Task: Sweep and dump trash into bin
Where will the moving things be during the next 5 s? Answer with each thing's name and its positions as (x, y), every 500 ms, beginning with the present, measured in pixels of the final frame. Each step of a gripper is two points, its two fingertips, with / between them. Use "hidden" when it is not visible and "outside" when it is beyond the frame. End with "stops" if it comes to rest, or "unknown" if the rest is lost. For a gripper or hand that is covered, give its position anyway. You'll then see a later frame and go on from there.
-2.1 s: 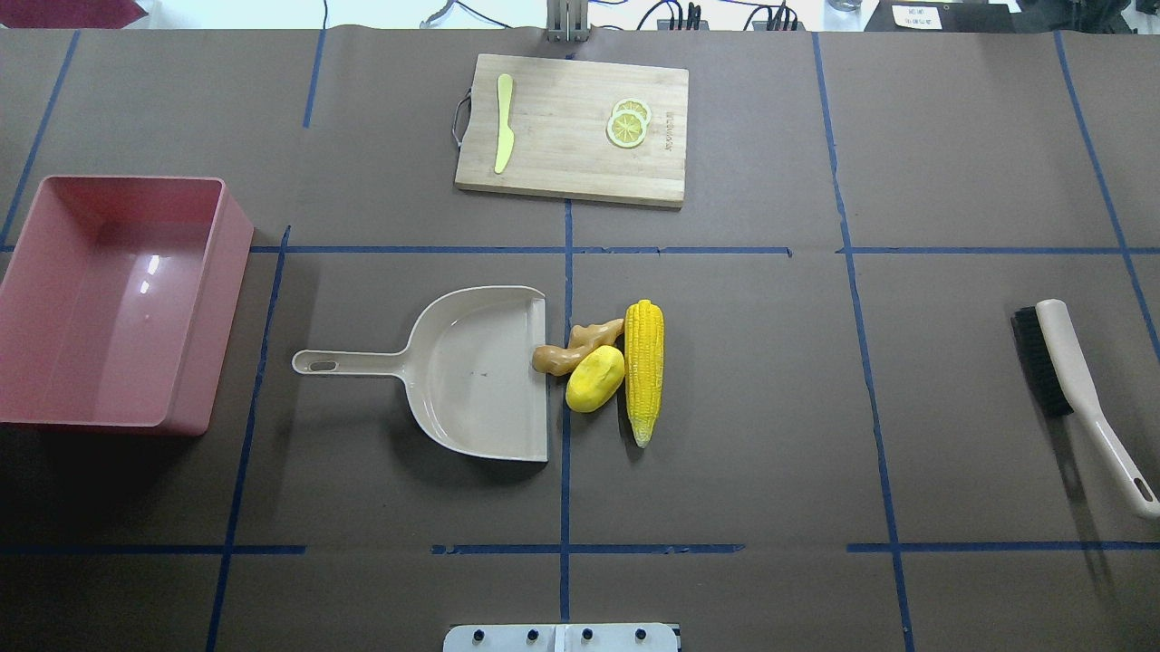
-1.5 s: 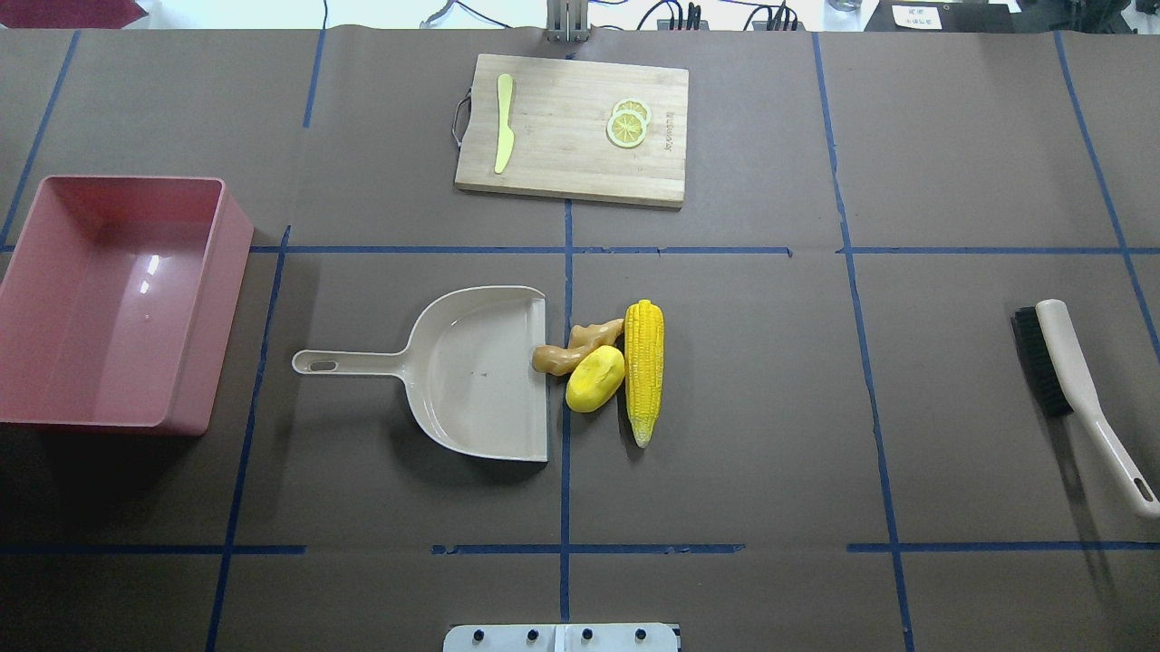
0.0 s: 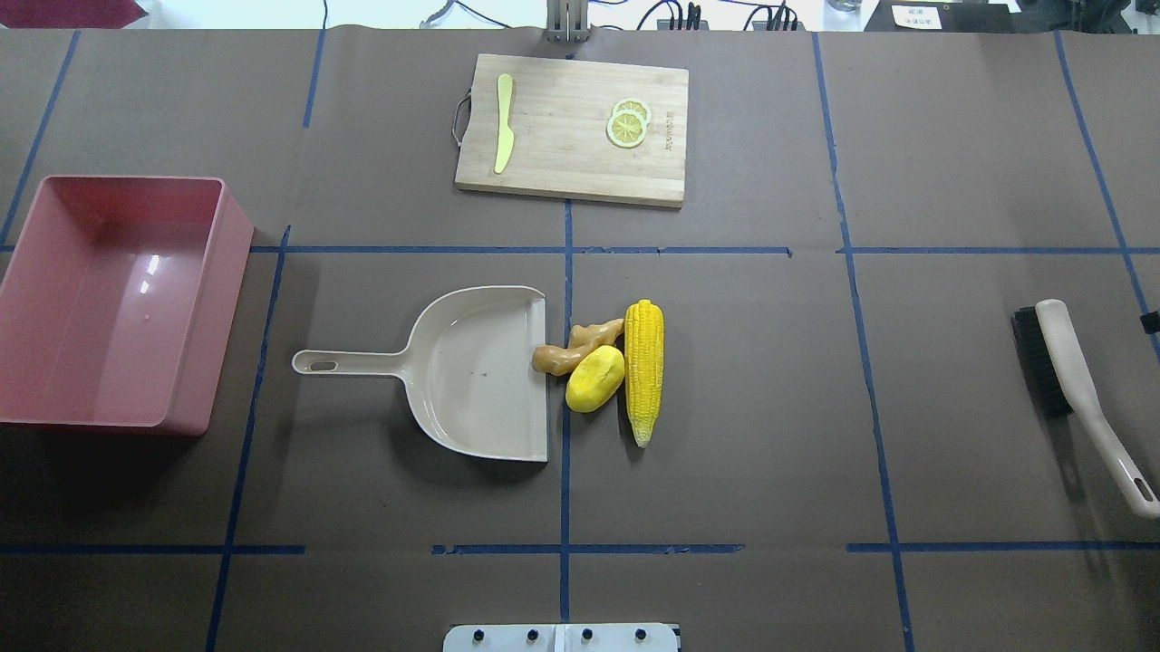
beige brush with black bristles: (1077, 391) (1077, 391) (1077, 391) (1077, 391) (1075, 391) (1059, 386) (1002, 362) (945, 339) (895, 349) (845, 360) (795, 370)
robot's left gripper: outside (101, 235)/(140, 277) (229, 260)/(258, 316) (278, 294)/(300, 355) (295, 294)/(317, 358) (314, 303)/(327, 373) (342, 318)/(334, 389) (361, 328)/(351, 396) (358, 331)/(349, 398) (357, 337)/(349, 402) (355, 356)/(349, 398)
robot's right gripper: (1144, 326)/outside (1093, 381)/(1153, 378) (1103, 442)/outside (1095, 469)/(1158, 460) (1086, 478)/(1140, 467) (1094, 478)/(1113, 474) (1046, 452)/(1064, 447) (970, 430)/(987, 424) (900, 445)/(917, 440) (855, 437)/(873, 433) (809, 458)/(827, 455)

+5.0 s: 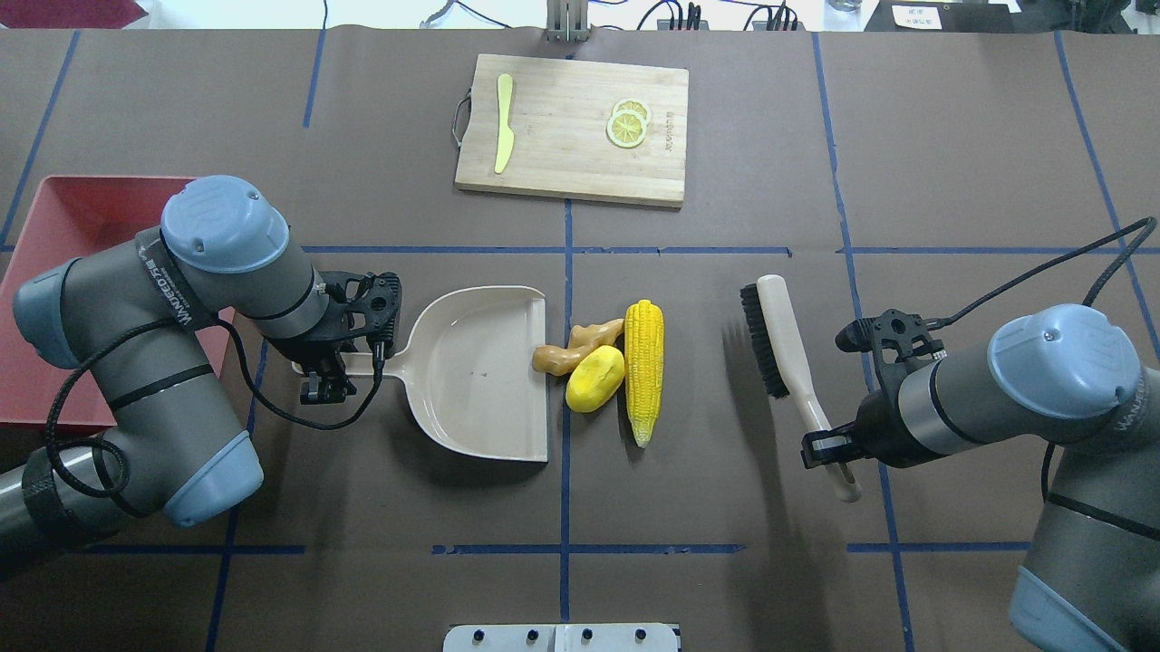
beige dustpan: (457, 371) (455, 362) (452, 353) (452, 348) (454, 346) (462, 343) (488, 348) (508, 349) (518, 346) (526, 337) (534, 325)
beige brush with black bristles: (790, 371) (766, 378) (741, 384) (722, 401) (705, 421) (684, 422) (656, 414) (632, 402) (614, 389) (614, 370) (626, 346)
yellow corn cob: (643, 369) (643, 369) (643, 369) (643, 369) (643, 369) (636, 369) (609, 365) (588, 360) (576, 356) (580, 347) (595, 334)
brown ginger root: (576, 346) (576, 342) (575, 337) (576, 335) (578, 335) (575, 334) (561, 310) (547, 297) (537, 301) (539, 295) (548, 284)
yellow toy potato: (594, 379) (594, 379) (594, 379) (594, 379) (594, 379) (588, 380) (554, 389) (534, 394) (533, 393) (542, 387) (559, 376)
robot's left gripper: (355, 359)/(350, 396) (353, 352)/(350, 375) (348, 337)/(346, 360) (349, 338)/(347, 361) (352, 338)/(350, 361) (358, 331)/(356, 354) (378, 341)/(376, 364) (410, 340)/(409, 363) (415, 338)/(414, 361) (430, 334)/(430, 357) (440, 331)/(441, 354)
robot's right gripper: (806, 460)/(824, 457) (768, 465)/(788, 462) (755, 467)/(775, 464) (725, 490)/(745, 489) (711, 516)/(732, 514) (692, 513)/(713, 511) (662, 506)/(683, 504) (633, 499)/(654, 497) (612, 487)/(633, 484) (612, 473)/(633, 471) (625, 440)/(646, 440)

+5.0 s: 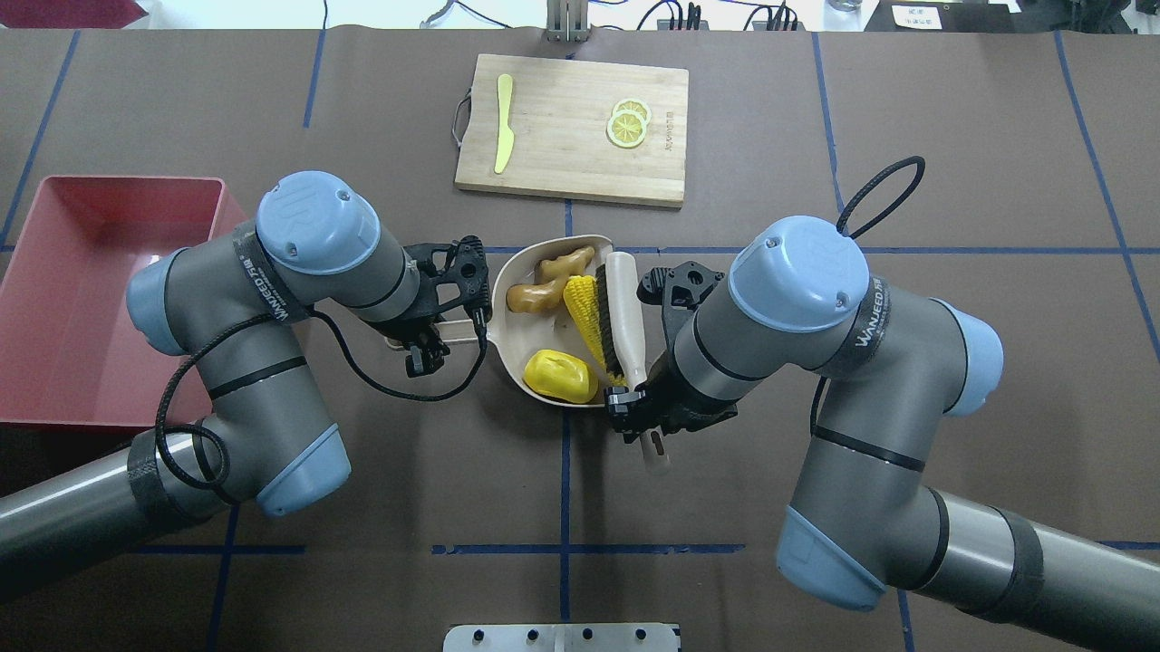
beige dustpan: (535, 324) (544, 308) (549, 288) (494, 234) (340, 215) (178, 198) (54, 190) (7, 202) (8, 232) (16, 234) (27, 230)
beige brush with black bristles: (627, 344) (634, 322) (722, 260) (842, 246) (894, 254) (940, 265) (970, 273) stops
yellow corn cob: (596, 333) (608, 316) (616, 297) (561, 240) (408, 226) (246, 216) (120, 211) (66, 231) (73, 288) (134, 311) (183, 330)
brown ginger root: (549, 283) (557, 268) (554, 248) (494, 198) (342, 180) (181, 165) (59, 151) (21, 154) (46, 201) (84, 257) (114, 302)
yellow toy potato: (560, 375) (575, 360) (576, 342) (521, 289) (364, 276) (198, 268) (70, 262) (15, 268) (14, 298) (85, 355) (141, 400)
robot's left gripper: (442, 331)/(444, 353) (457, 325)/(461, 347) (453, 312)/(458, 335) (384, 266)/(389, 289) (229, 214)/(236, 236) (38, 235)/(42, 259) outside outside outside outside outside
robot's right gripper: (626, 438)/(647, 438) (632, 420)/(654, 420) (708, 357)/(731, 361) (831, 334)/(854, 339) (913, 352)/(936, 356) (943, 360)/(966, 364) (955, 364)/(978, 367) stops

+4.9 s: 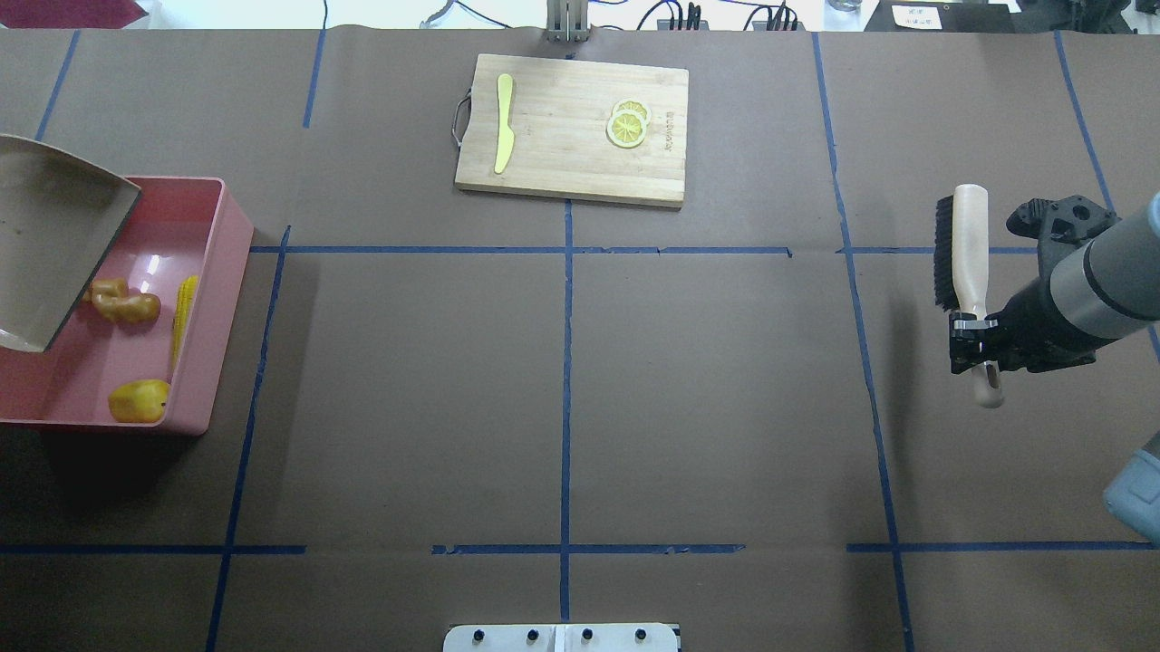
beige dustpan: (22, 235) (72, 203) (221, 219) (374, 289) (435, 338) (454, 353) stops
beige brush with black bristles: (968, 279) (968, 279) (970, 281) (969, 286) (962, 291) (956, 293) (956, 294) (962, 301) (969, 307) (977, 314) (1020, 345)
robot's left gripper: outside outside (96, 173)/(90, 201) (277, 289)/(272, 314) (335, 328)/(333, 352) (358, 342)/(355, 365) (357, 340)/(354, 363) (355, 336)/(351, 368) (331, 276)/(326, 345) (177, 189)/(186, 258) (45, 161)/(67, 227)
robot's right gripper: (952, 368)/(975, 372) (952, 368)/(975, 371) (954, 369)/(977, 373) (958, 372)/(981, 376) (950, 379)/(972, 382) (945, 380)/(967, 383) (943, 381)/(965, 384) (941, 381)/(964, 384) (943, 382)/(965, 384) (984, 408)/(1006, 408) (1060, 452)/(1081, 452)

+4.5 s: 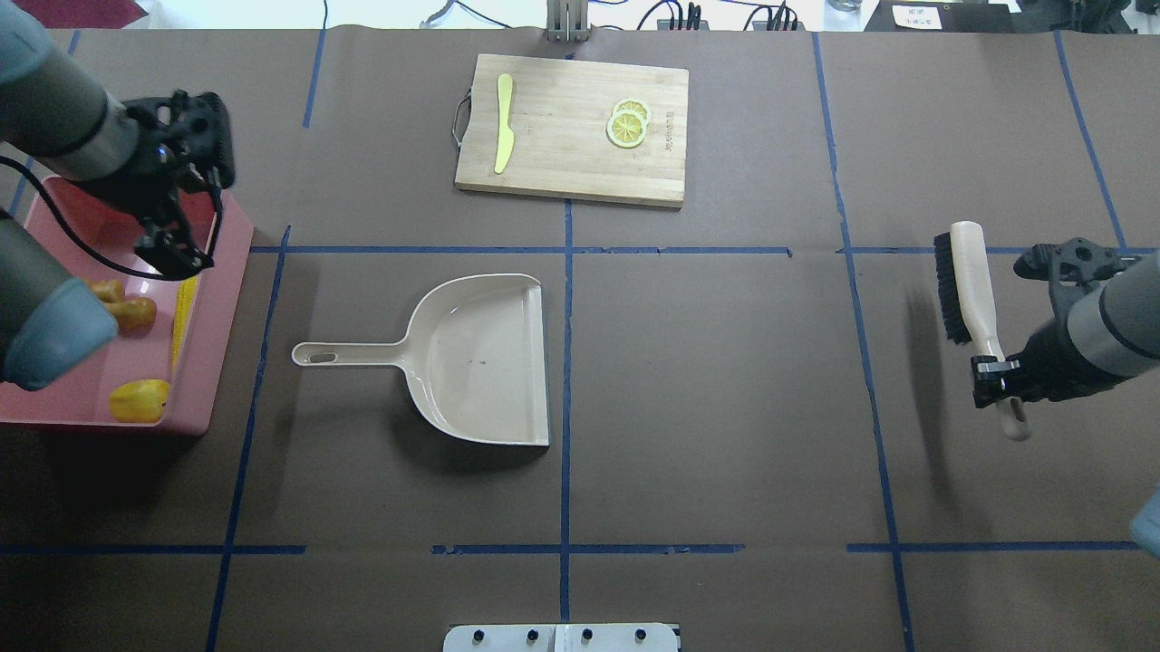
beige brush with black bristles: (975, 313) (1019, 344) (1062, 375) (1073, 382) stops
robot's left gripper: (183, 191)/(192, 260) (48, 161)/(69, 227) (3, 153)/(29, 218) (1, 156)/(27, 220) (7, 159)/(32, 222) (6, 160)/(31, 223) outside outside outside outside outside
robot's right gripper: (982, 406)/(1004, 407) (1058, 451)/(1079, 451) (1088, 468)/(1108, 467) (1089, 470)/(1109, 469) (1078, 466)/(1119, 465) (1099, 430)/outside (1126, 361)/outside outside outside stops

